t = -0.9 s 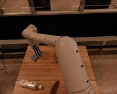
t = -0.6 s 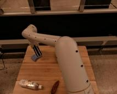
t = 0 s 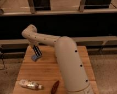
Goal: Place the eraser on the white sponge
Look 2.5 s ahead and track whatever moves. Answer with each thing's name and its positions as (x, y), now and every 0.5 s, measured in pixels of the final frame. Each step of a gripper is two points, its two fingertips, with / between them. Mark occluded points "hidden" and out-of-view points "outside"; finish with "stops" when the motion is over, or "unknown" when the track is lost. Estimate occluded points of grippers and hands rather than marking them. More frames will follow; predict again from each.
black striped eraser: (37, 51) (37, 51) (36, 51) (35, 52) stops
robot's right gripper: (35, 52)/(34, 52) (35, 52)/(34, 52) (37, 51)/(30, 54) (37, 51)/(27, 57) (37, 52)/(27, 58) (39, 52)/(29, 57)

